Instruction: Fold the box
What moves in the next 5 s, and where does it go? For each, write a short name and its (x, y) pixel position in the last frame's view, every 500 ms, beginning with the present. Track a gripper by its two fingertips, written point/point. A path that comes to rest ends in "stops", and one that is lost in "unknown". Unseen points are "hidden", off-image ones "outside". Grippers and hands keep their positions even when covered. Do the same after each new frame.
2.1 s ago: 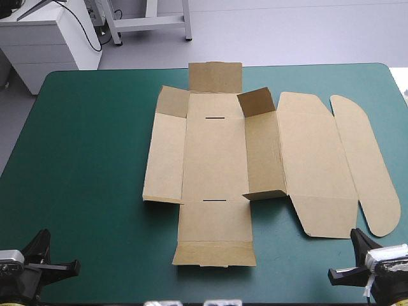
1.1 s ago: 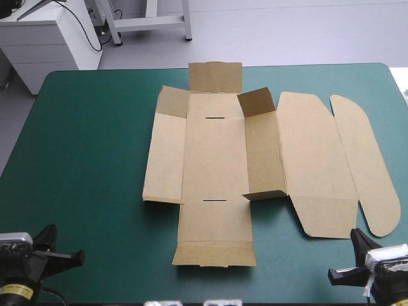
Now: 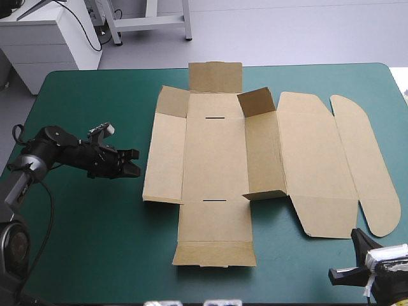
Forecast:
brown cardboard box: (265, 164) (265, 164) (265, 164) (266, 163) (268, 163) (254, 176) (237, 191) (234, 197) (233, 201) (232, 205) (231, 206)
left gripper: (140, 169)/(140, 173) (149, 165)/(146, 170) (162, 168)/(150, 180) (168, 170)/(161, 178) (174, 172)/(171, 176) (167, 158)/(165, 159) (157, 141)/(155, 138) (165, 129)/(164, 129) (176, 119)/(175, 120) (187, 108)/(187, 112) (188, 112)/(188, 115)
right gripper: (354, 230)/(358, 229) (354, 230)/(358, 229) (354, 230)/(358, 229) (354, 230)/(358, 229) (354, 230)/(358, 229) (354, 230)/(358, 229) (354, 230)/(358, 229) (354, 230)/(358, 229) (354, 230)/(358, 229) (354, 230)/(358, 229) (335, 180)/(339, 180)

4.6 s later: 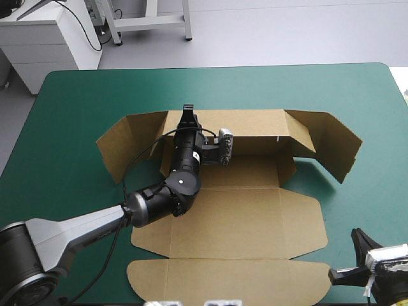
brown cardboard box: (231, 205) (231, 206) (230, 207) (230, 207) (229, 207) (221, 209) (216, 208) stops
left gripper: (188, 107)/(188, 111) (188, 112)/(188, 116) (188, 117)/(188, 121) stops
right gripper: (354, 230)/(358, 229) (332, 174)/(336, 173) (311, 117)/(314, 118) (303, 104)/(306, 105) (303, 120)/(307, 122) (305, 148)/(307, 151) (298, 162)/(299, 165) (289, 171)/(291, 174) (287, 179)/(288, 183) (282, 182)/(283, 186) (268, 187)/(270, 191)

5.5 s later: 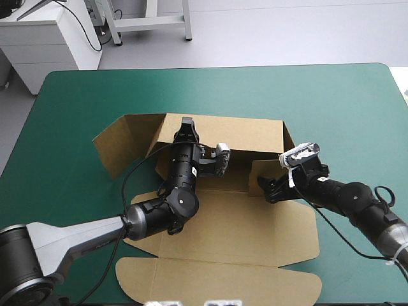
brown cardboard box: (215, 208) (214, 208) (210, 208) (207, 209) stops
right gripper: (259, 178)/(258, 182) (260, 168)/(260, 170) (269, 165)/(272, 163) (254, 175)/(257, 173) (245, 187)/(247, 184) (250, 186)/(252, 183) (247, 182)/(250, 179) (243, 179)/(252, 174) (246, 174)/(270, 165) (251, 170)/(280, 162) (259, 169)/(280, 163)

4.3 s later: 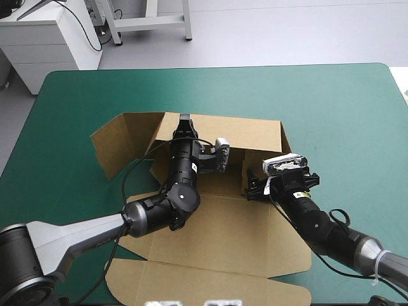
brown cardboard box: (208, 209) (206, 209) (205, 209) (204, 209) (205, 209) (207, 209) (210, 208) (211, 207) (211, 207) (213, 204) (218, 197)
left gripper: (185, 116)/(185, 120) (184, 116)/(184, 120) (183, 116)/(183, 119) (183, 115)/(183, 119) (184, 115)/(184, 119) (184, 115)/(184, 119) (185, 115)/(185, 119) (183, 114)/(183, 118) (183, 114)/(183, 118) (186, 112)/(185, 129) (197, 121)/(196, 143)
right gripper: (247, 171)/(280, 161) (255, 169)/(280, 162) (263, 168)/(279, 163) (268, 169)/(279, 165) (261, 176)/(280, 171) (255, 182)/(280, 176) (262, 178)/(280, 174) (272, 175)/(280, 173) (273, 174)/(280, 173) (275, 171)/(281, 170) (279, 158)/(285, 157)

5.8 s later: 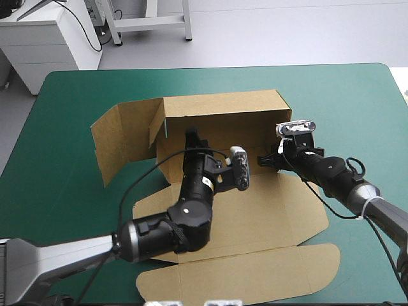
brown cardboard box: (222, 193) (222, 193) (223, 196) (224, 193) (226, 189) (228, 184) (229, 180) (229, 175) stops
left gripper: (192, 129)/(193, 157) (156, 137)/(173, 167) (51, 114)/(49, 123) (58, 147)/(54, 152) (59, 146)/(55, 152) (59, 146)/(55, 151) stops
right gripper: (273, 148)/(278, 147) (273, 148)/(278, 147) (271, 151)/(276, 150) (270, 146)/(275, 145) (271, 143)/(276, 142) (272, 139)/(278, 138) (273, 136)/(280, 134) (269, 121)/(294, 121) (265, 120)/(293, 120) (263, 128)/(289, 129) (274, 128)/(282, 127)

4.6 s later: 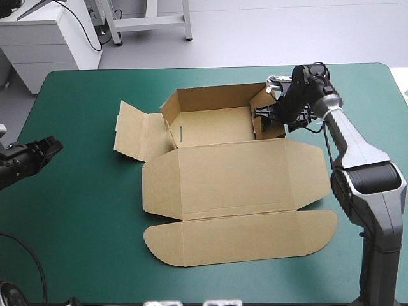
brown cardboard box: (229, 175) (231, 175) (220, 160) (208, 145) (226, 164) (256, 182) (262, 183) (262, 183) (263, 181) (268, 178) (272, 174)
left gripper: (61, 145)/(57, 150) (62, 145)/(59, 150) (87, 146)/(85, 150) (113, 147)/(112, 151) (136, 145)/(135, 149) (164, 138)/(164, 142) (167, 137)/(167, 143) (170, 134)/(168, 145) (175, 130)/(169, 145) (182, 130)/(172, 144) (188, 130)/(175, 142)
right gripper: (263, 129)/(288, 130) (275, 128)/(281, 127) (281, 109)/(286, 108) (286, 89)/(292, 89) (284, 102)/(289, 100) (289, 114)/(294, 113) (290, 115)/(295, 113) (289, 115)/(294, 114) (290, 113)/(295, 112) (292, 107)/(297, 106) (294, 102)/(299, 100)

